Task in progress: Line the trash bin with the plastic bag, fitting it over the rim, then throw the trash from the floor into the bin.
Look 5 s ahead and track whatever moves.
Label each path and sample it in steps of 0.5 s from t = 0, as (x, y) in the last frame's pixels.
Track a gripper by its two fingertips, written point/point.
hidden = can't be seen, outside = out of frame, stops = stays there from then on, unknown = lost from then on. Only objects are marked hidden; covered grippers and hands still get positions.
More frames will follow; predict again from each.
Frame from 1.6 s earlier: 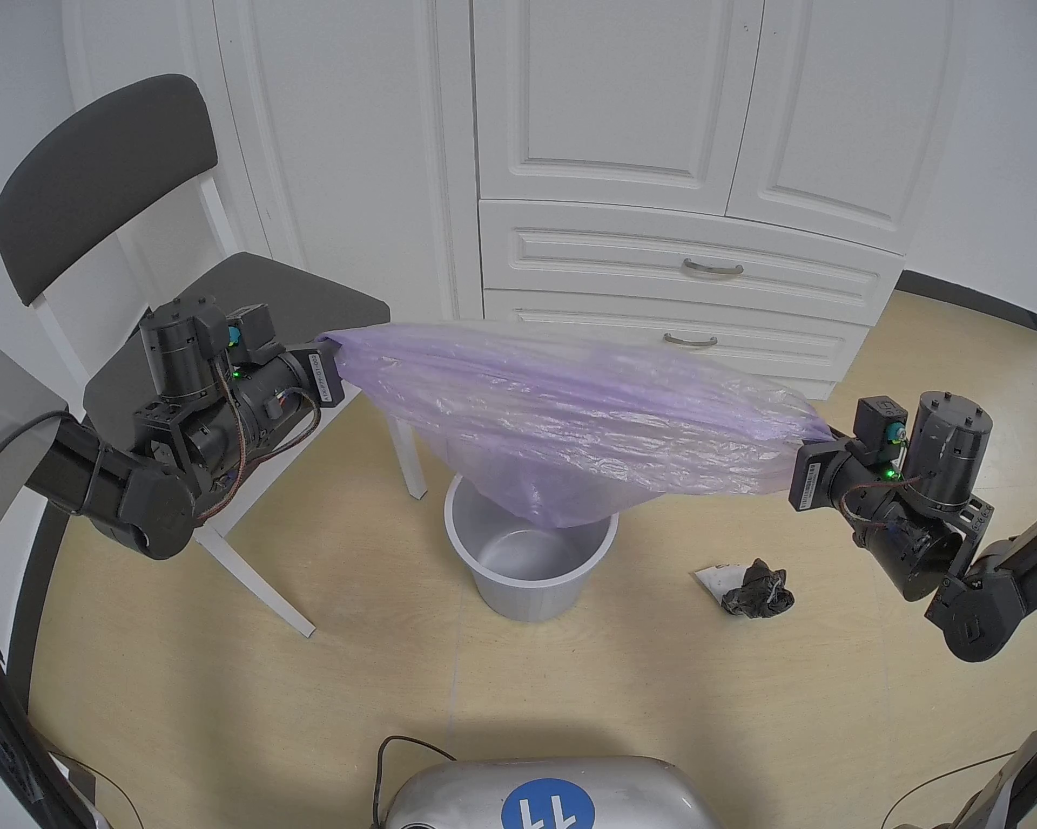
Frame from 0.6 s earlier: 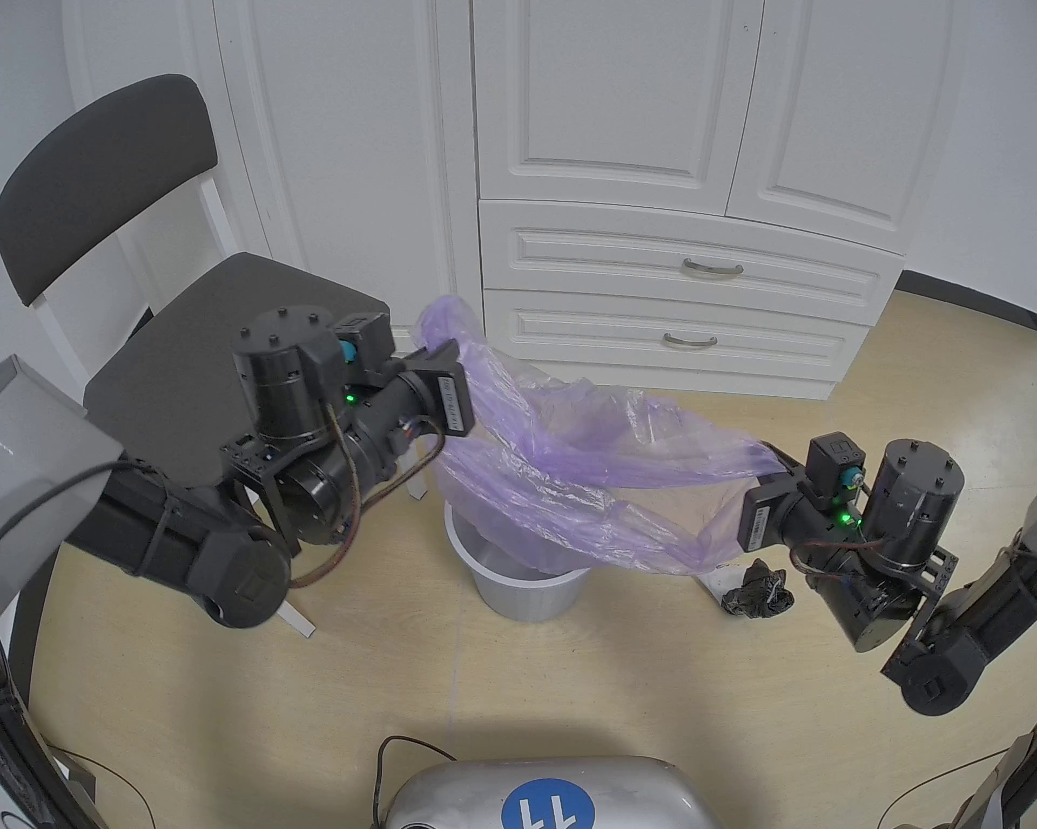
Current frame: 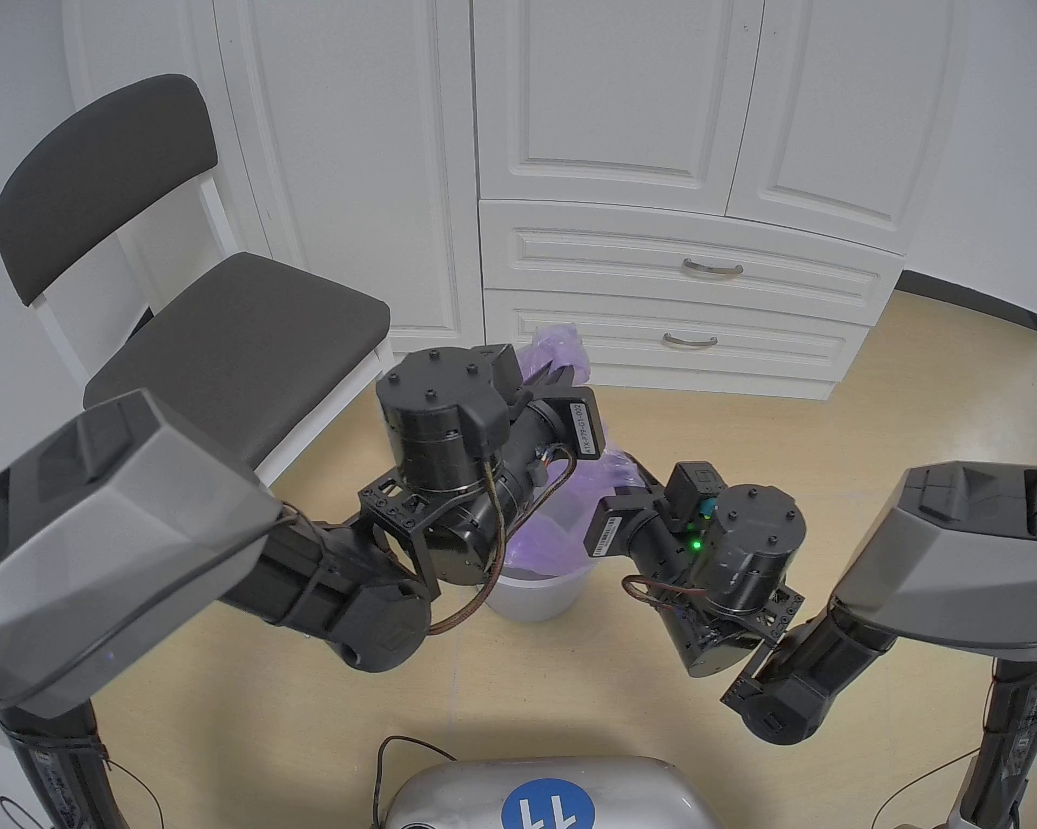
purple plastic bag: (561, 473) (563, 495) (565, 518) (549, 497) (541, 497) (533, 512) (522, 512) (523, 516) (538, 508) (541, 504) (543, 502)
robot's left gripper: (557, 364)/(563, 364) (555, 404)/(561, 403) (536, 437)/(540, 437) (490, 399)/(494, 398) (473, 405)/(477, 403) (497, 445)/(501, 444) (473, 451)/(476, 449) (465, 456)/(468, 455) (442, 470)/(446, 469) (399, 472)/(403, 472) (385, 473)/(389, 473)
robot's right gripper: (617, 459)/(622, 459) (616, 479)/(621, 479) (624, 492)/(628, 492) (656, 453)/(659, 455) (633, 458)/(636, 460) (586, 480)/(589, 481) (552, 468)/(556, 469) (569, 491)/(572, 492) (653, 446)/(656, 447) (683, 464)/(686, 464) (695, 494)/(698, 494)

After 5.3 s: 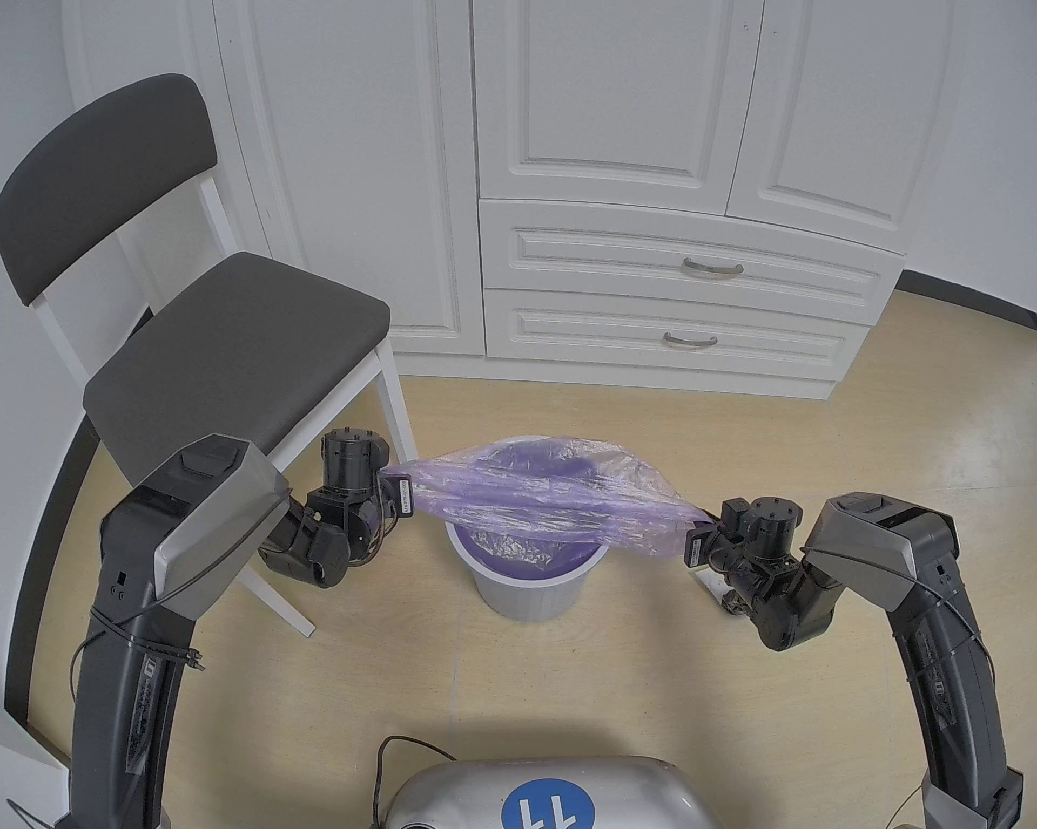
purple plastic bag: (544, 500) (546, 515) (548, 541) (548, 557) (546, 552) (542, 536) (539, 535) (538, 531) (539, 539) stops
robot's left gripper: (377, 476)/(381, 476) (381, 501)/(385, 501) (376, 522)/(380, 523) (371, 538)/(375, 539) (382, 540)/(386, 541) (384, 501)/(388, 502) (379, 511)/(383, 512) (370, 515)/(374, 515) (372, 515)/(376, 515) stops
robot's right gripper: (696, 514)/(699, 514) (700, 532)/(703, 531) (708, 565)/(710, 564) (713, 590)/(716, 587) (708, 571)/(711, 569) (691, 533)/(694, 531) (696, 539)/(699, 537) (696, 540)/(699, 538) (665, 558)/(719, 526) (641, 571)/(692, 545) (666, 534)/(715, 507)

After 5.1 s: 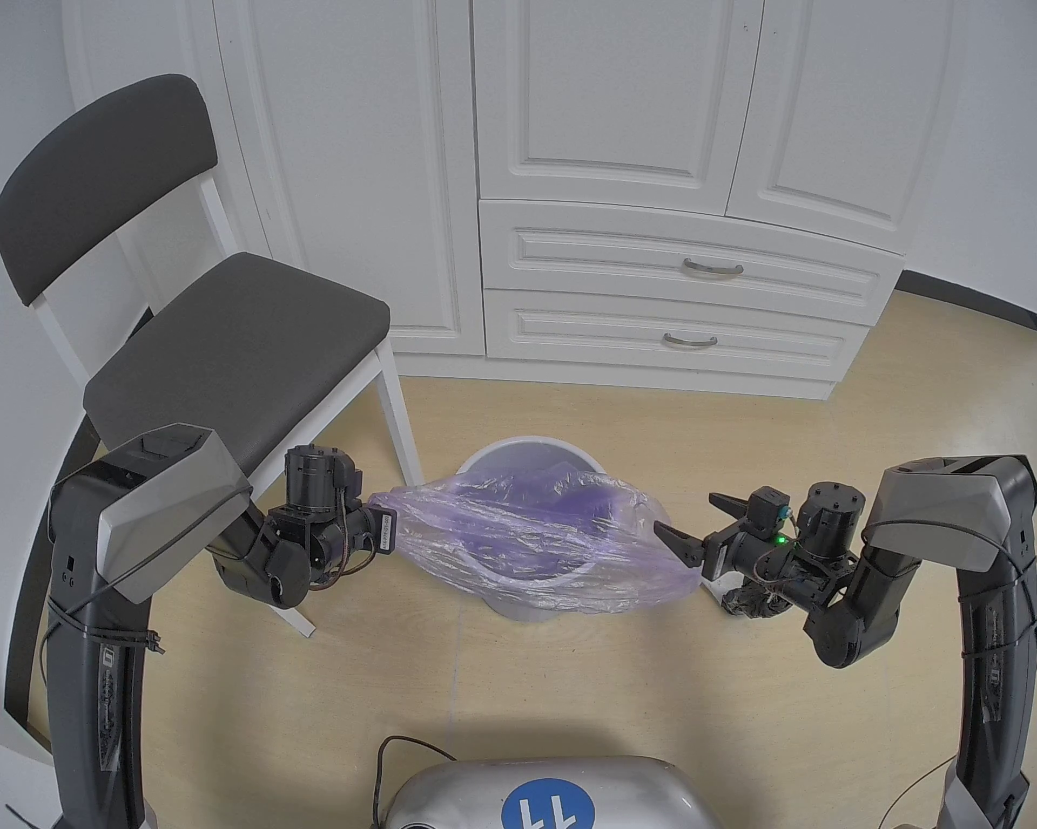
robot's left gripper: (373, 507)/(376, 507) (373, 507)/(376, 508) (347, 508)/(412, 521) (338, 508)/(405, 524) (335, 507)/(402, 523) (335, 506)/(402, 522) (334, 503)/(401, 519) stops
robot's right gripper: (658, 525)/(711, 498) (612, 493)/(691, 473) (587, 549)/(660, 507) (575, 440)/(643, 395) (576, 459)/(636, 422) (535, 513)/(589, 473) (522, 454)/(585, 412) (540, 567)/(593, 506) (504, 599)/(565, 545) (488, 569)/(550, 523) (502, 568)/(563, 526)

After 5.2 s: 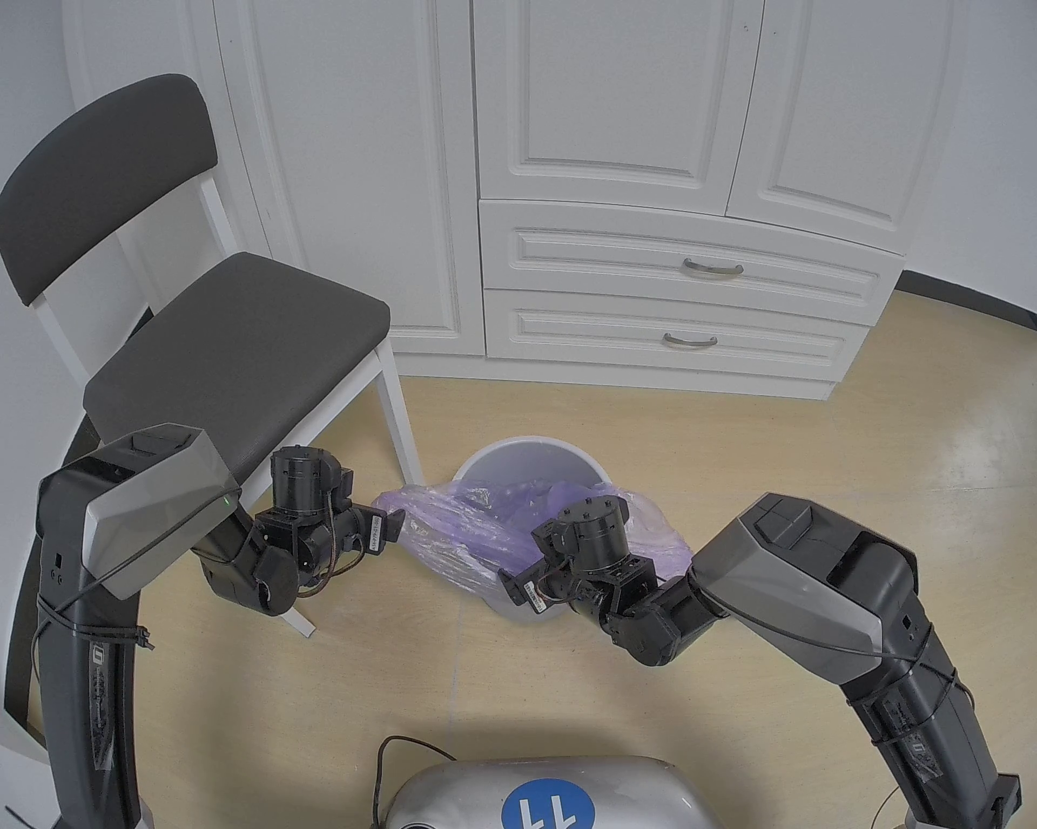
purple plastic bag: (540, 547) (538, 547) (531, 529) (526, 510) (528, 503) (528, 508) (529, 511) (530, 505) stops
robot's left gripper: (332, 496)/(399, 511) (332, 497)/(399, 513) (328, 492)/(394, 507) (321, 473)/(389, 488) (348, 469)/(419, 490) (378, 481)/(450, 504) (393, 457)/(463, 471) (401, 438)/(469, 434) (414, 417)/(483, 407) (389, 412)/(455, 398) (384, 436)/(447, 422)
robot's right gripper: (507, 570)/(567, 528) (519, 563)/(579, 524) (528, 497)/(531, 495) (533, 426)/(537, 424) (527, 395)/(552, 384) (496, 431)/(568, 395) (542, 522)/(616, 493) (583, 518)/(661, 499) (596, 498)/(670, 489) (616, 430)/(685, 438) (626, 454)/(686, 468)

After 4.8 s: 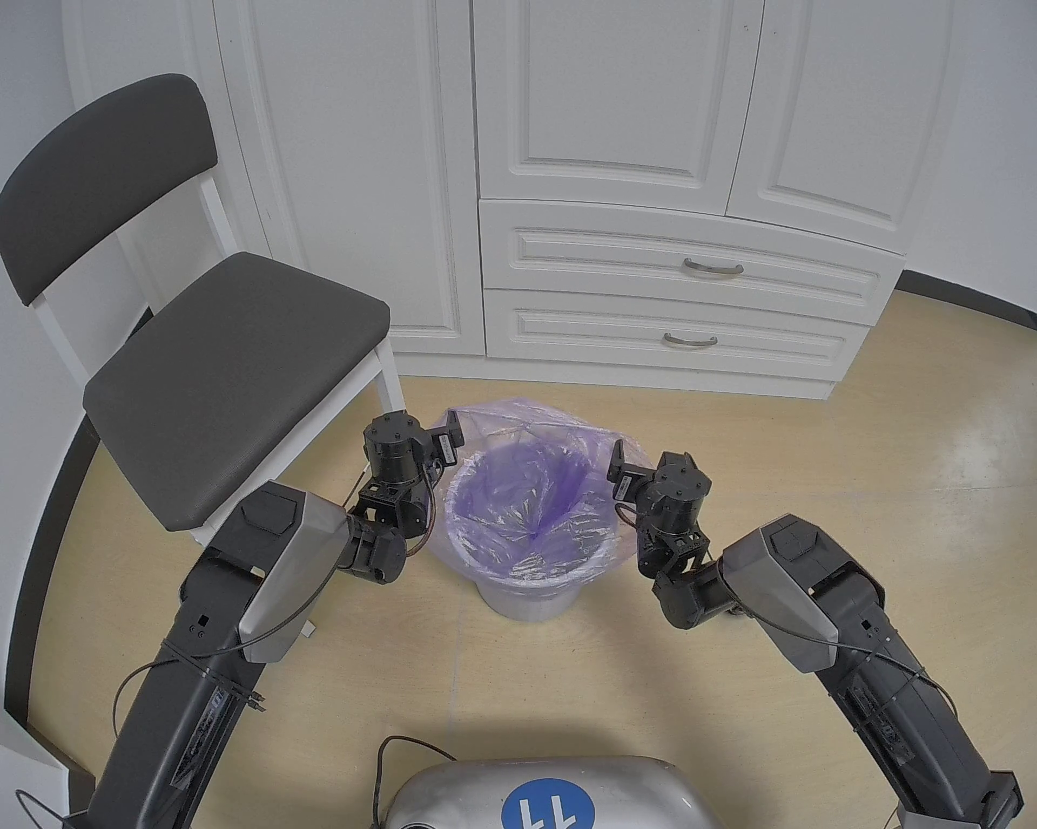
purple plastic bag: (533, 499) (533, 511) (518, 526) (523, 522) (529, 517) (532, 516) (543, 526) (538, 533) (528, 539) (518, 544) (515, 544)
light gray trash bin: (531, 528) (531, 528) (509, 536) (504, 538) (505, 539) (509, 539) (530, 539) (526, 544) (515, 551) (507, 555) (506, 555)
robot's left gripper: (384, 425)/(448, 412) (383, 447)/(446, 435) (375, 453)/(437, 441) (376, 463)/(437, 450) (400, 479)/(464, 465) (417, 493)/(479, 469) (449, 510)/(513, 486) (442, 531)/(508, 510) (417, 538)/(489, 536) (386, 512)/(462, 524) (381, 502)/(452, 514)
robot's right gripper: (623, 443)/(685, 456) (623, 464)/(684, 478) (613, 522)/(677, 524) (621, 465)/(686, 474) (635, 449)/(699, 460) (636, 443)/(700, 455) (638, 443)/(702, 454) (635, 445)/(699, 456) (634, 447)/(699, 458) (631, 454)/(696, 463) (623, 463)/(688, 472)

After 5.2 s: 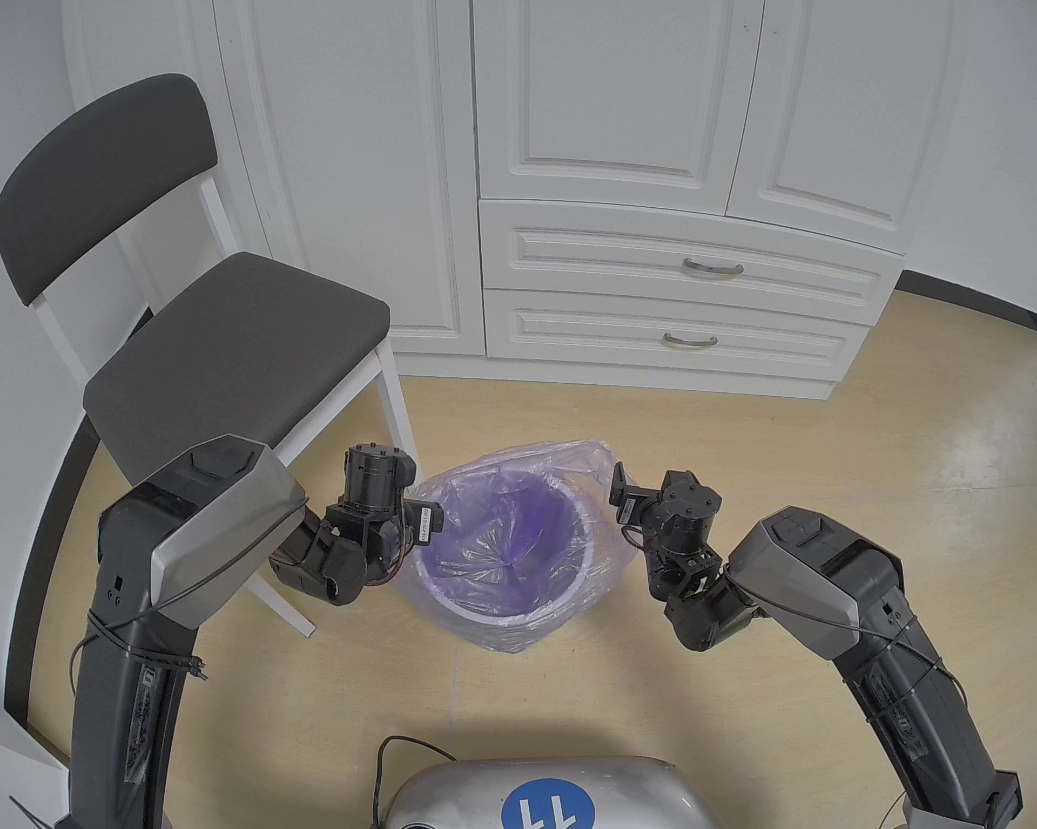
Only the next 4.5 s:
robot's left gripper: (364, 495)/(433, 504) (349, 480)/(416, 482) (345, 486)/(410, 481) (353, 477)/(420, 470) (386, 505)/(457, 510) (398, 516)/(467, 529) (393, 483)/(460, 483) (383, 472)/(450, 467) (366, 459)/(432, 451) (360, 475)/(424, 464)
robot's right gripper: (622, 465)/(687, 474) (621, 462)/(685, 471) (603, 469)/(663, 483) (602, 505)/(659, 517) (601, 504)/(658, 518) (601, 503)/(657, 518) (603, 498)/(660, 514) (602, 481)/(658, 500) (602, 472)/(657, 491) (604, 473)/(659, 492)

